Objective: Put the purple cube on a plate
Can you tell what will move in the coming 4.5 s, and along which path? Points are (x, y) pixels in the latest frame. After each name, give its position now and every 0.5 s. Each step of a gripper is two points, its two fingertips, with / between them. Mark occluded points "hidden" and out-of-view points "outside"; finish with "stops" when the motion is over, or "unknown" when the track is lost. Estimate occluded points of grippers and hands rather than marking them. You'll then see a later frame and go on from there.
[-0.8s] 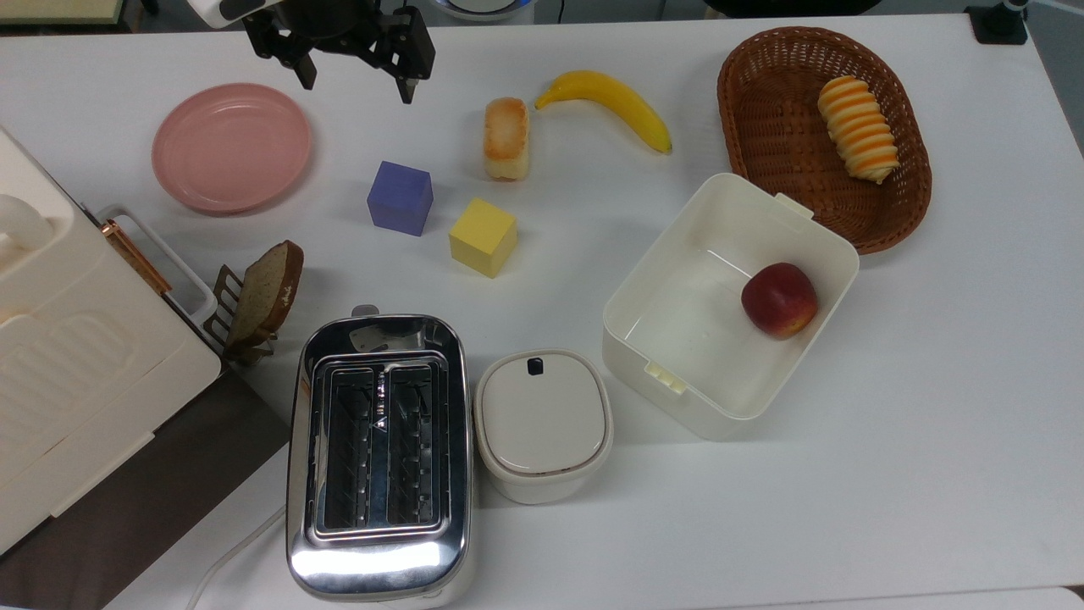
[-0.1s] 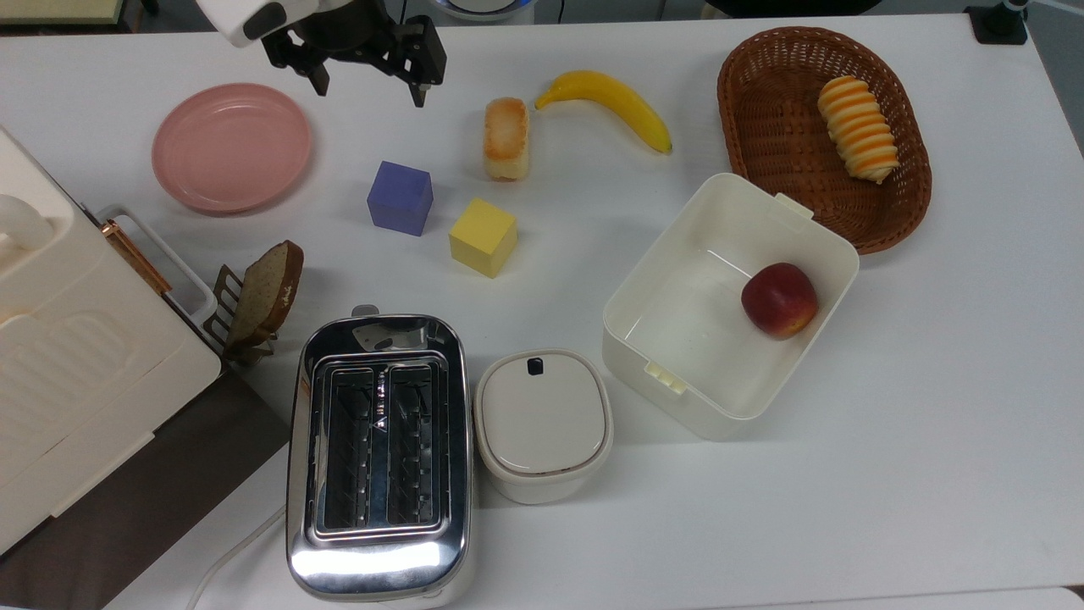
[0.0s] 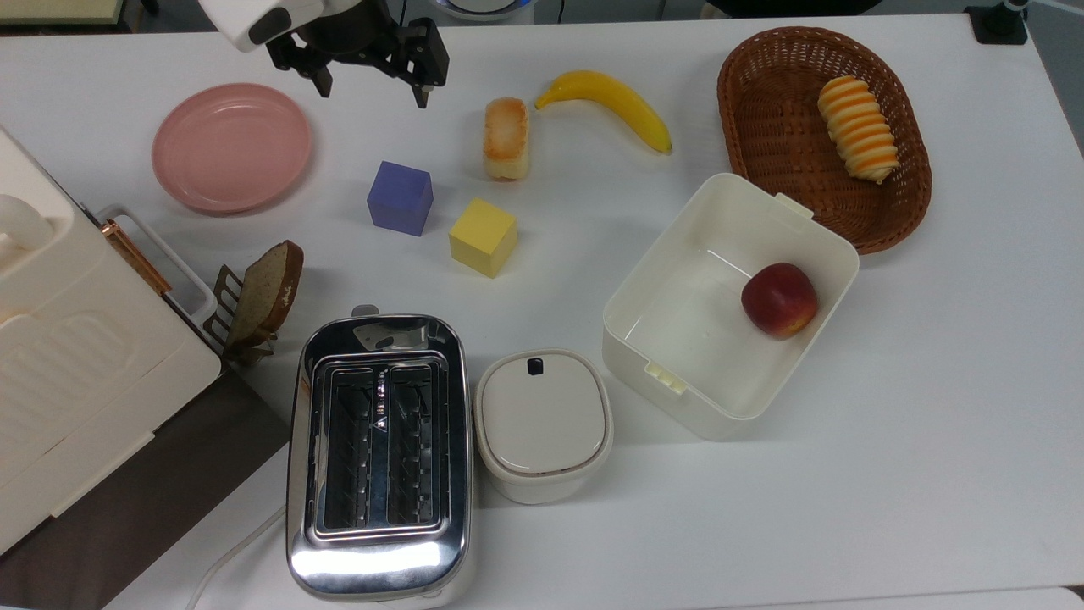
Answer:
purple cube: (400, 198) (400, 198) (400, 198) (396, 202) (391, 211) (395, 213) (391, 213) (358, 180) (288, 147) (241, 158)
gripper: (331, 89)/(419, 98) (367, 102)/(448, 108) (345, 144)/(420, 152) (341, 171)/(412, 179) (341, 180)/(412, 189) (344, 181)/(416, 191) (372, 202)/(438, 209) (340, 168)/(387, 173) (247, 131)/(293, 134) (223, 134)/(295, 138)

